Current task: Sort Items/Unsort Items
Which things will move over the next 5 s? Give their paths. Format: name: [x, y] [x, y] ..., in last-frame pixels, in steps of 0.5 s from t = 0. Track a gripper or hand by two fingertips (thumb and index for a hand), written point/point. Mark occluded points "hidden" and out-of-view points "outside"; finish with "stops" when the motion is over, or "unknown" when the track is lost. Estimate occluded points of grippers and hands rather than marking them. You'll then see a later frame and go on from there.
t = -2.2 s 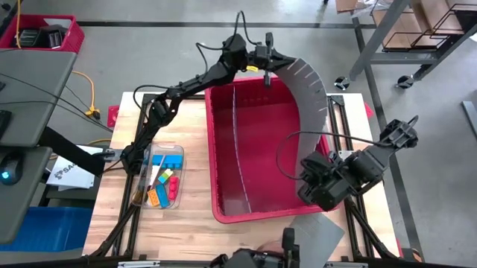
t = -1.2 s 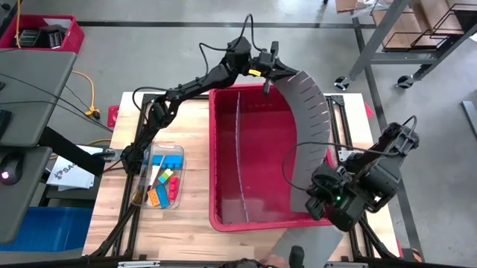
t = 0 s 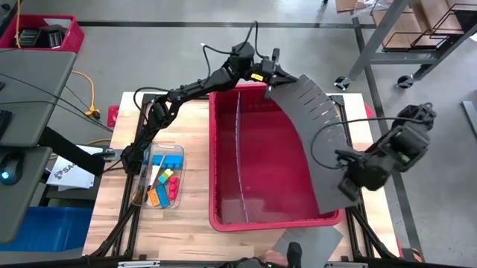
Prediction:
grey slotted divider: [317, 138] [306, 136] [294, 134] [289, 137] [294, 147] [295, 145] [286, 141] [280, 143] [274, 146] [271, 150] [268, 152]
human hand: [276, 254]/[262, 258] outside outside outside outside outside outside outside outside [217, 263]/[206, 265] [216, 260]/[207, 264]
robot's left gripper: [298, 83]/[298, 83] [292, 68]/[292, 68] [276, 65]/[276, 65] [283, 73]/[283, 73] [292, 79]/[292, 79] [296, 75]/[295, 76] [295, 61]/[294, 70] [287, 51]/[288, 63] [265, 54]/[264, 67] [267, 90]/[263, 103] [263, 94]/[258, 107]
robot's right gripper: [337, 186]/[337, 186] [319, 181]/[319, 181] [296, 189]/[296, 189] [299, 195]/[299, 195] [298, 189]/[298, 189] [298, 188]/[298, 188] [297, 187]/[297, 187] [299, 194]/[299, 194] [296, 189]/[296, 189] [295, 186]/[295, 186] [292, 180]/[292, 180]

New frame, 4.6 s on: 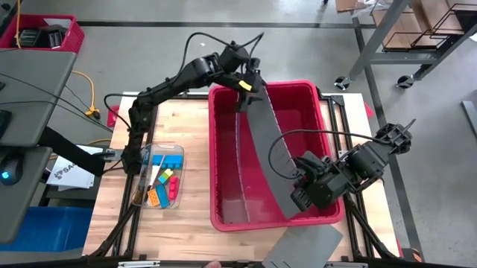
red plastic bin: [272, 156] [273, 151] [274, 150] [276, 148] [266, 143] [257, 140] stops
grey slotted divider: [271, 151] [268, 152] [265, 152] [264, 151] [267, 144] [271, 140] [276, 142] stops
grey slotted divider: [240, 157] [241, 155] [242, 154] [246, 154] [235, 147] [227, 142] stops
human hand: [218, 263]/[207, 265] [216, 260]/[207, 264] [217, 255]/[208, 261] [214, 256]/[205, 263] [222, 248]/[211, 257] outside outside outside outside outside outside
robot's left gripper: [268, 87]/[264, 100] [264, 94]/[259, 106] [262, 99]/[256, 109] [258, 106]/[257, 106] [273, 75]/[273, 75] [271, 74]/[271, 74] [234, 69]/[234, 69] [191, 80]/[191, 80] [196, 125]/[196, 125] [216, 135]/[216, 135] [202, 113]/[202, 113]
robot's right gripper: [295, 185]/[295, 185] [292, 179]/[292, 179] [290, 177]/[290, 177] [290, 175]/[290, 175] [285, 159]/[285, 159] [286, 161]/[286, 160] [278, 157]/[287, 149] [286, 102]/[299, 100] [315, 84]/[316, 84] [316, 127]/[316, 127] [302, 245]/[302, 245]

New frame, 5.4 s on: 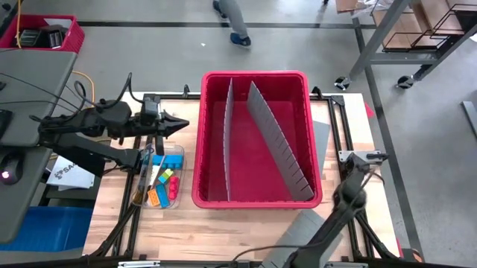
red plastic bin: [256, 140] [256, 140] [256, 140] [256, 140] [256, 140] [256, 140] [256, 140] [255, 140] [244, 140] [228, 140] [228, 140]
grey slotted divider: [278, 144] [278, 144] [278, 144] [278, 144] [278, 144] [278, 144] [278, 144] [278, 144] [267, 143] [253, 143] [252, 143]
grey slotted divider: [227, 140] [227, 140] [227, 140] [227, 140] [227, 140] [227, 140] [227, 140] [227, 140] [216, 140] [201, 140] [202, 140]
grey slotted divider: [299, 249] [299, 249] [299, 249] [298, 249] [298, 249] [297, 248] [300, 247] [307, 245] [305, 237] [304, 222] [306, 205]
grey slotted divider: [303, 159] [303, 159] [303, 159] [303, 159] [303, 159] [303, 159] [303, 159] [303, 159] [301, 159] [296, 157] [288, 152]
robot's left gripper: [189, 122]/[189, 122] [192, 125]/[192, 125] [200, 131]/[200, 131] [202, 132]/[202, 132] [202, 131]/[202, 131] [201, 131]/[201, 131] [201, 130]/[201, 130] [201, 126]/[201, 126] [193, 118]/[193, 118] [157, 96]/[157, 96] [166, 102]/[166, 102]
robot's right gripper: outside outside outside outside outside outside [305, 267]/[305, 267] [312, 238]/[312, 238] [313, 217]/[313, 217] [314, 193]/[314, 193] [324, 172]/[324, 172]

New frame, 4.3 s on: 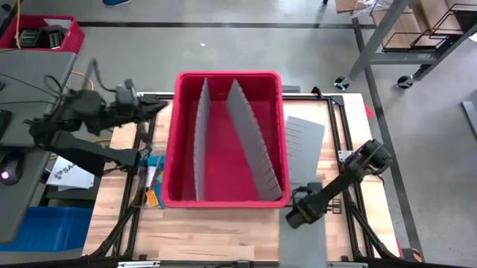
red plastic bin: [227, 140] [228, 140] [229, 140] [229, 140] [230, 141] [232, 142] [232, 142] [234, 141] [250, 147] stops
grey slotted divider: [253, 143] [252, 143] [252, 143] [252, 143] [253, 143] [254, 144] [254, 144] [257, 144] [271, 151] stops
grey slotted divider: [200, 140] [201, 140] [202, 140] [202, 140] [203, 141] [204, 143] [204, 143] [207, 141] [222, 141] stops
grey slotted divider: [303, 229] [305, 211] [308, 194] [308, 194] [308, 194] [309, 194] [309, 194] [311, 195] [315, 209] stops
grey slotted divider: [299, 159] [291, 154] [284, 149] [284, 149] [284, 149] [284, 149] [284, 149] [288, 150] [303, 162] stops
robot's left gripper: [171, 103]/[171, 103] [160, 99]/[160, 99] [174, 103]/[174, 104] [183, 81]/[190, 86] [165, 74]/[175, 75] [160, 81]/[171, 84] [169, 100]/[169, 100] [181, 95]/[181, 95] [206, 86]/[206, 86] [204, 59]/[204, 59] [207, 152]/[207, 155]
robot's right gripper: [317, 205]/[317, 205] [323, 182]/[323, 182] [306, 143]/[306, 143] [281, 88]/[288, 86] [272, 82]/[279, 82] [274, 77]/[281, 77] [288, 59]/[289, 59] [271, 83]/[271, 83] [287, 96]/[287, 96] [294, 78]/[294, 78] [290, 68]/[294, 65]

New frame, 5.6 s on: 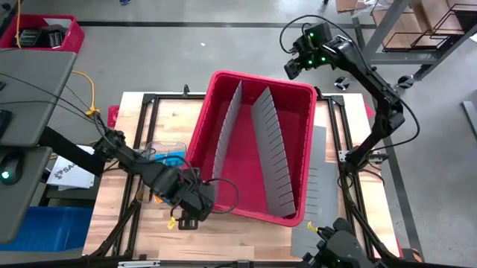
red plastic bin: [252, 147] [252, 147] [247, 145] [243, 144] [240, 145] [252, 135] [258, 123] [243, 103] [240, 104] [240, 108] [239, 113]
grey slotted divider: [273, 153] [273, 153] [268, 149] [266, 147] [264, 150] [270, 144] [271, 135] [252, 118] [245, 120] [246, 127] [247, 134]
grey slotted divider: [224, 142] [224, 142] [219, 141] [217, 139] [212, 138] [223, 121] [230, 102] [224, 84] [225, 86] [225, 90] [225, 94]
robot's left gripper: [200, 194]/[199, 210] [202, 196]/[202, 210] [200, 201]/[201, 208] [200, 201]/[199, 208] [195, 193]/[194, 199] [198, 176]/[197, 181] [188, 137]/[187, 144] [158, 96]/[158, 105] [180, 84]/[185, 92] [197, 75]/[203, 81] [218, 93]/[220, 99]
robot's right gripper: [284, 68]/[292, 62] [283, 70]/[292, 65] [284, 81]/[290, 76] [280, 83]/[285, 74] [282, 93]/[284, 89] [300, 88]/[303, 84] [316, 91]/[320, 87] [313, 92]/[316, 90] [303, 97]/[306, 96] [303, 93]/[312, 89] [301, 110]/[302, 110]

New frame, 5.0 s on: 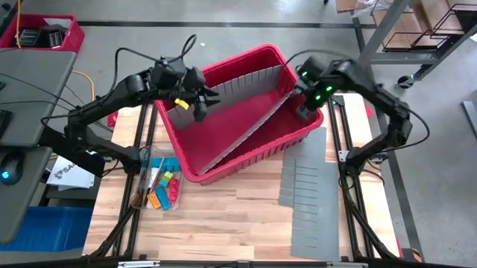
red plastic bin: [239, 113] [244, 118] [247, 123] [249, 126] [251, 133] [253, 138] stops
grey slotted divider: [247, 134] [247, 140] [247, 147] [246, 151] [244, 161] [244, 165] [244, 165] [244, 165] [242, 165] [240, 164] [238, 154]
grey slotted divider: [225, 94] [232, 97] [239, 101] [241, 103] [247, 110] [251, 116] stops
robot's left gripper: [218, 93]/[220, 99] [224, 113]/[225, 113] [221, 120]/[221, 120] [223, 113]/[223, 113] [218, 130]/[218, 130] [219, 132]/[219, 132] [229, 115]/[230, 127] [212, 114]/[215, 129] [208, 118]/[211, 133] [209, 116]/[214, 130] [192, 88]/[197, 105]
robot's right gripper: [301, 110]/[302, 110] [308, 135]/[308, 135] [312, 153]/[312, 153] [308, 142]/[308, 142] [300, 168]/[300, 168] [291, 157]/[291, 157] [297, 147]/[295, 136] [290, 155]/[286, 142] [287, 159]/[285, 147] [288, 153]/[288, 152] [290, 135]/[290, 135]

